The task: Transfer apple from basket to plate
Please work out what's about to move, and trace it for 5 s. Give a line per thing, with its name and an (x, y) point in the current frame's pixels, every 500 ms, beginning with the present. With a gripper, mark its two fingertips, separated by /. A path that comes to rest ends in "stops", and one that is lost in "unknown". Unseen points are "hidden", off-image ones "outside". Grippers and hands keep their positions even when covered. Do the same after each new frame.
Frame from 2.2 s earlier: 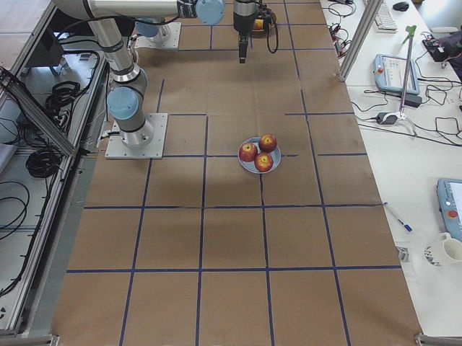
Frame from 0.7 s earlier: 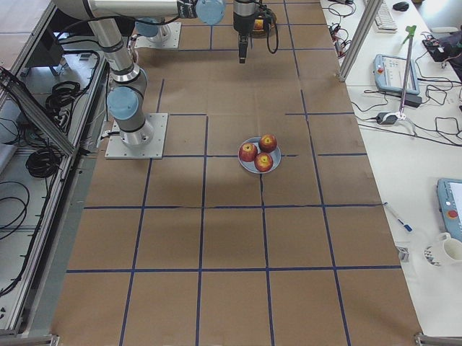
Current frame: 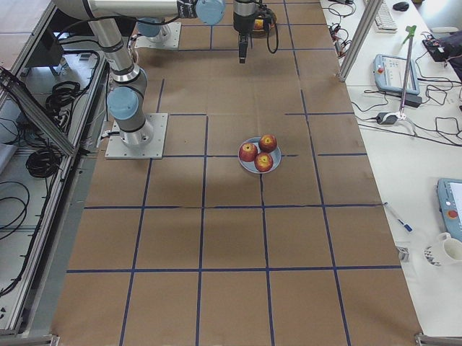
red-yellow apple: (257, 24) (257, 24) (257, 24) (257, 24) (257, 24) hidden hidden hidden (256, 40) (255, 48) (253, 61)
robot's left gripper: (244, 0)/(241, 9) (252, 6)/(248, 14) (258, 10)/(252, 17) (258, 16)/(253, 23) (258, 20)/(252, 26) (258, 23)/(253, 29) (259, 24)/(256, 28) (263, 21)/(261, 25) (259, 32)/(258, 37) (252, 52)/(252, 58) (252, 66)/(251, 73)

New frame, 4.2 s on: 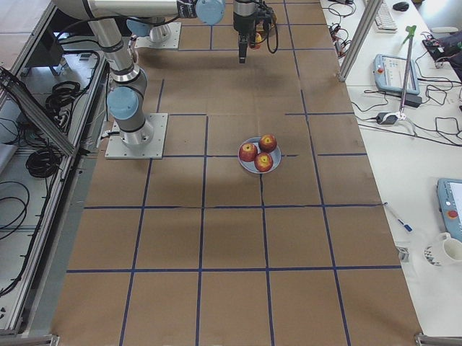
red-yellow apple: (256, 40) (254, 53) (253, 66) (252, 72) stops
robot's left gripper: (255, 39)/(254, 45) (252, 59)/(252, 66) (252, 69)/(252, 76) (251, 74)/(250, 80) (251, 70)/(250, 81) (252, 54)/(251, 65) (251, 18)/(248, 28) outside outside stops
robot's right gripper: (243, 48)/(242, 63) (243, 48)/(242, 63) (243, 48)/(242, 63) (243, 48)/(242, 63) (243, 48)/(242, 63) (243, 48)/(242, 63) (243, 48)/(242, 63) (242, 48)/(241, 62) (246, 44)/(245, 59) (251, 43)/(250, 56) (254, 56)/(253, 68)

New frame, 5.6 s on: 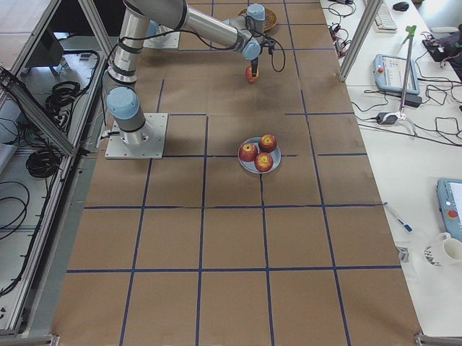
red-yellow apple: (252, 74) (253, 73) (255, 71) (260, 69) (264, 86) (266, 113) (267, 131) (265, 136) (263, 141) stops
robot's right gripper: (254, 66)/(254, 77) (253, 70)/(252, 81) (256, 70)/(255, 77) (262, 66)/(262, 73) (266, 88)/(268, 97) (265, 117)/(268, 127) (265, 134)/(269, 144) (262, 139)/(265, 148) (261, 139)/(265, 150) (263, 132)/(269, 149) (264, 103)/(270, 119)

